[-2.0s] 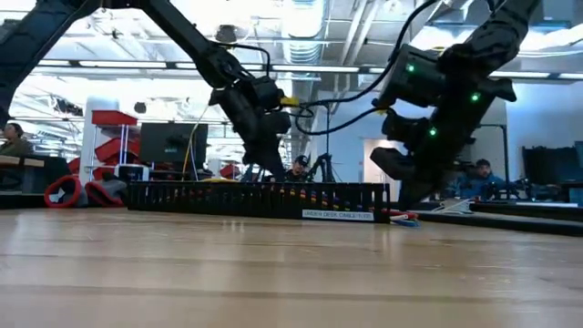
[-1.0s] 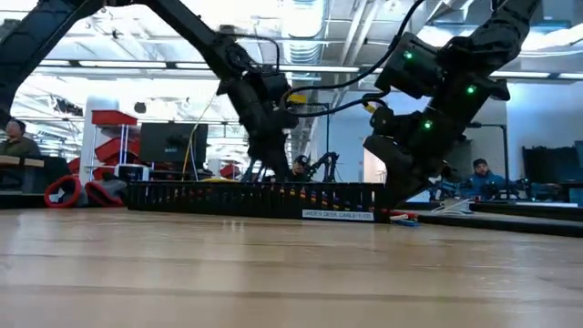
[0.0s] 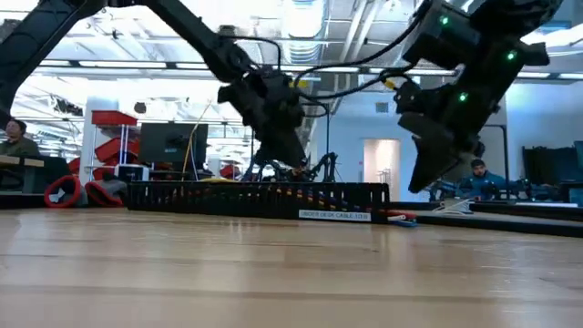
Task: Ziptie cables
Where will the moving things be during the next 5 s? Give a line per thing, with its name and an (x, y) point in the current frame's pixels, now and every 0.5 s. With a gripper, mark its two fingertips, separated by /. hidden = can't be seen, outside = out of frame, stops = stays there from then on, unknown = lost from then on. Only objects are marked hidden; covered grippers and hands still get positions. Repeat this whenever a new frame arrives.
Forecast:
left gripper: (300, 169)/(305, 167) (289, 199)/(301, 196) (287, 201)/(300, 198) (288, 202)/(301, 200) (291, 202)/(303, 201) (293, 203)/(304, 201) (292, 203)/(303, 201) (291, 203)/(302, 201) (293, 201)/(304, 199) (297, 193)/(310, 192) (297, 199)/(309, 197)
right gripper: (408, 190)/(414, 193) (413, 188)/(420, 191) (418, 192)/(426, 194) (420, 192)/(428, 195) (422, 194)/(430, 196) (424, 195)/(433, 198) (466, 186)/(474, 188) (528, 192)/(539, 194) outside outside outside

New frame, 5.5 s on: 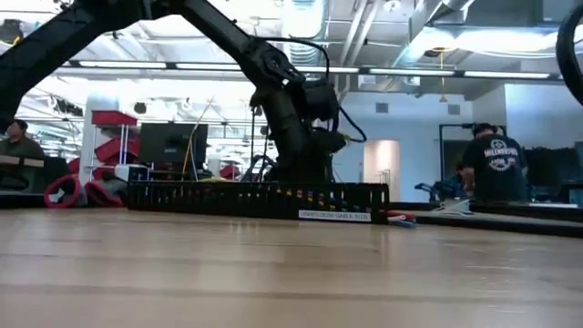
left gripper: (297, 204)/(308, 202) (298, 204)/(309, 202) (318, 197)/(327, 195) (312, 200)/(321, 198) (307, 202)/(317, 200) (306, 202)/(316, 200) (305, 203)/(315, 202) (306, 205)/(316, 203) (309, 205)/(319, 203) (312, 204)/(322, 202) (314, 204)/(323, 202)

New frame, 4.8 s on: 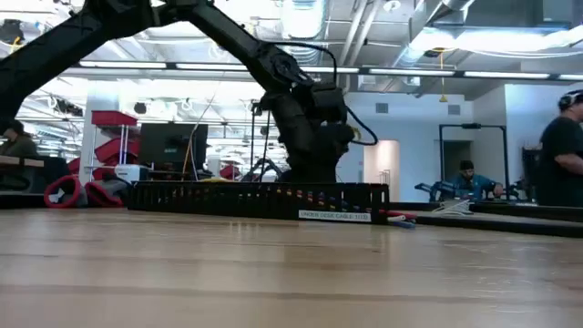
black slotted cable duct: (255, 200) (255, 200) (261, 200) (271, 205) stops
long black duct cover: (460, 220) (457, 221) (414, 220) hidden hidden hidden hidden (301, 208) (301, 208) hidden hidden
left gripper: (314, 204)/(323, 202) (314, 203)/(323, 201) (345, 200)/(353, 199) (347, 195)/(356, 192) (297, 195)/(306, 192) (247, 194)/(257, 192) (240, 193)/(251, 191) (249, 193)/(258, 192) stops
right gripper: outside outside outside outside outside (429, 199)/(437, 200) (373, 188)/(380, 194) (371, 193)/(384, 209) (350, 184)/(363, 215) (336, 182)/(351, 215) (341, 185)/(356, 220)

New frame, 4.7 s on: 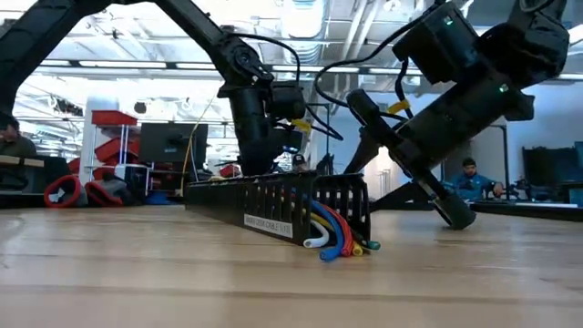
long black duct cover: hidden hidden (312, 210) (312, 210) (312, 210) (314, 207) (312, 195) (306, 181) (301, 167) (318, 157) (336, 148)
left gripper: (252, 194)/(261, 192) (252, 194)/(261, 192) (256, 194)/(265, 192) (259, 194)/(268, 192) (260, 194)/(269, 192) (258, 194)/(267, 192) (264, 182)/(272, 180) (277, 162)/(283, 159) (290, 141)/(294, 138) (257, 158)/(264, 155) (225, 175)/(233, 172)
right gripper: (337, 182)/(353, 217) (344, 187)/(359, 221) (369, 197)/(386, 219) (384, 201)/(407, 220) (376, 201)/(400, 220) (375, 200)/(396, 215) (378, 186)/(394, 196) (376, 161)/(386, 169) (373, 136)/(378, 141) (407, 114)/(411, 121) (440, 92)/(444, 100)

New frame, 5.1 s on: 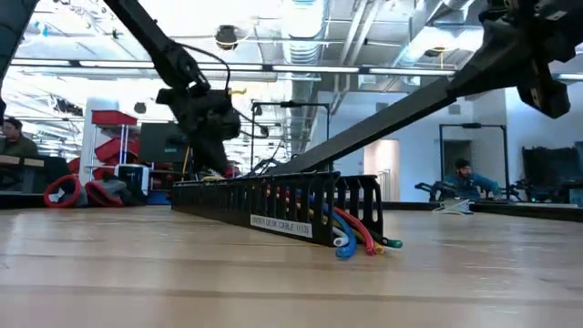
left gripper: (219, 179)/(227, 176) (216, 191)/(230, 189) (220, 192)/(237, 189) (216, 200)/(240, 196) (214, 200)/(238, 196) (230, 195)/(248, 190) (230, 195)/(249, 190) (236, 194)/(252, 190) (247, 188)/(255, 184) (229, 193)/(236, 190) (222, 193)/(229, 190)

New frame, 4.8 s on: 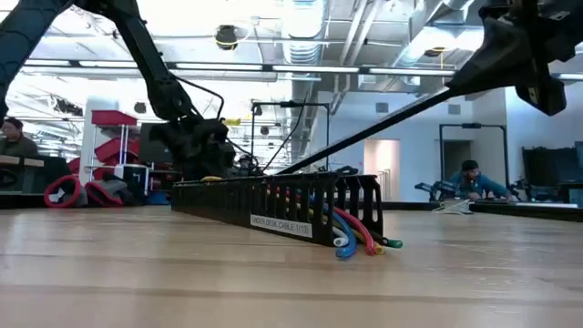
long black duct cover: (342, 144) (346, 141) (356, 162) (365, 183) (380, 189) (398, 186) (415, 182) (411, 181) (405, 179) (413, 176) (419, 174)
left gripper: (219, 194)/(225, 191) (228, 191)/(234, 189) (232, 184)/(238, 181) (237, 178)/(241, 173) (250, 171)/(253, 165) (268, 163)/(272, 158) (287, 156)/(291, 151) (286, 153)/(291, 148) (286, 149)/(291, 145) (287, 143)/(292, 138) (288, 137)/(292, 133)
right gripper: (445, 84)/(451, 95) (455, 75)/(463, 90) outside outside outside outside (350, 156)/(355, 159) (340, 161)/(345, 168) (330, 164)/(334, 173) (334, 161)/(332, 173) (338, 158)/(329, 172)

